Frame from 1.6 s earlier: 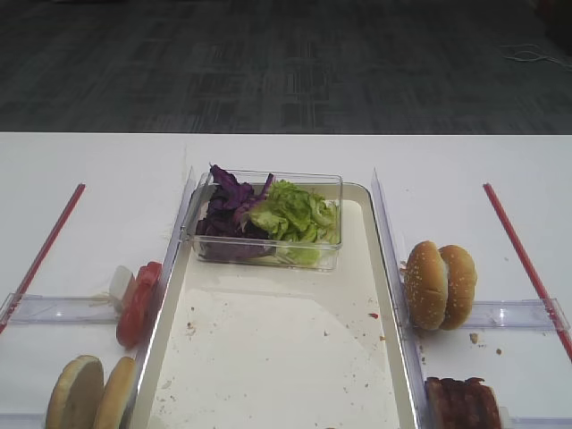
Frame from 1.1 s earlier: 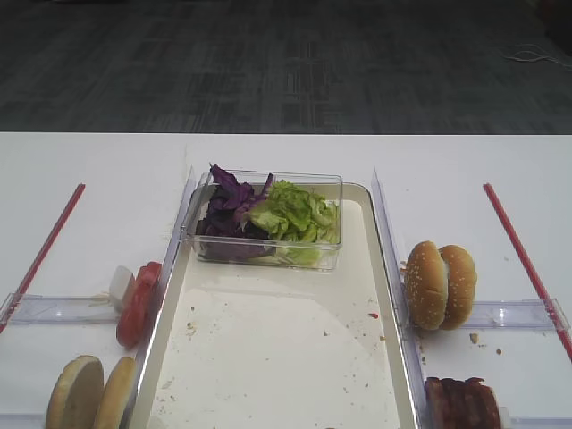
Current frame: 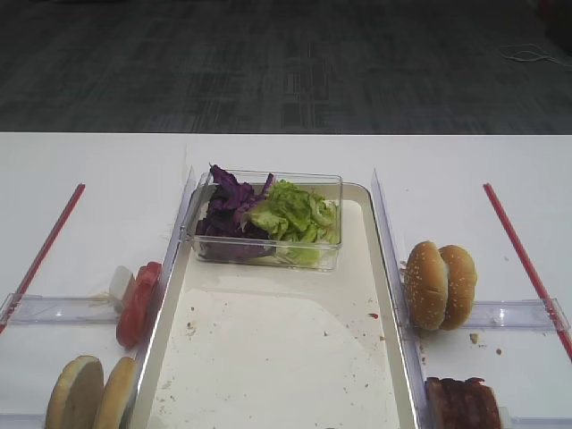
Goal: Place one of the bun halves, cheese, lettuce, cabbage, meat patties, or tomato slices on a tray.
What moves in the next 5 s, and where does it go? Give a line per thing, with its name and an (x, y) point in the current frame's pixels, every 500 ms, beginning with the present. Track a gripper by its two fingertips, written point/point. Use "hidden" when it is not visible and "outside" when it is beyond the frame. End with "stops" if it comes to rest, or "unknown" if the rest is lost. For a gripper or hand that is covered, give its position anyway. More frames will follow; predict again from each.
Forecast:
plain bun half: (115, 400) (115, 400) (115, 400) hidden hidden hidden hidden hidden (128, 387) (116, 314) (53, 293)
robot's left gripper: outside outside outside outside (40, 402)/(98, 414) (90, 421)/outside (88, 420)/outside (101, 420)/(116, 424) (132, 351)/(146, 353) (129, 303)/(142, 306) (38, 278)/(51, 280)

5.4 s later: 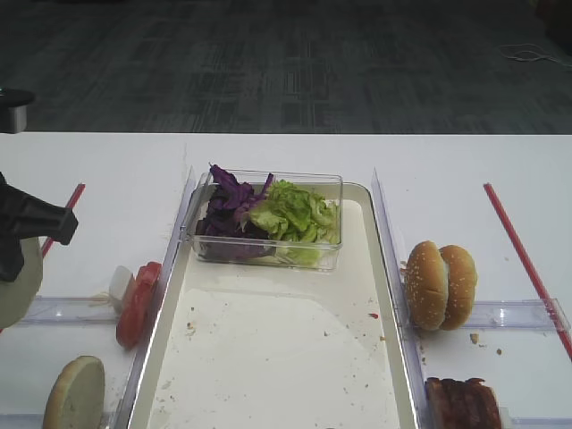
plain bun half: (9, 278) (115, 268) (218, 260) (248, 269) (265, 285) (262, 311) (259, 337) (261, 349) (275, 353) stops
robot's left gripper: outside/(12, 272) (130, 264)/(140, 263) (231, 239)/(240, 237) (260, 231)/(268, 228) (262, 307)/(270, 305) (250, 338)/(272, 333) (239, 340)/(284, 330) (239, 338)/(284, 328) (241, 318)/(286, 308) (244, 280)/(291, 267) (240, 235)/(289, 218)

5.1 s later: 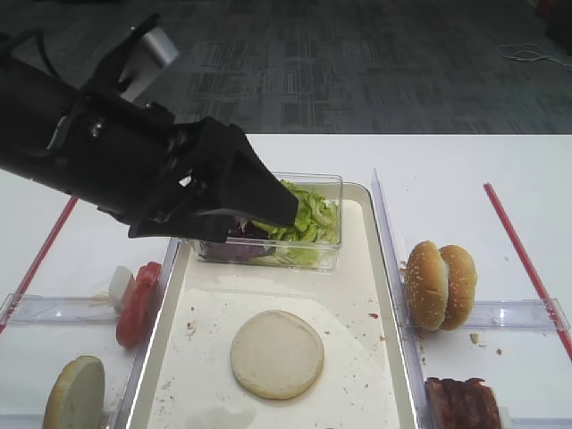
robot's left gripper: (235, 234)/(284, 217) (133, 271)/(188, 276) (42, 280)/(103, 296) outside/(53, 271) outside outside outside outside outside outside outside

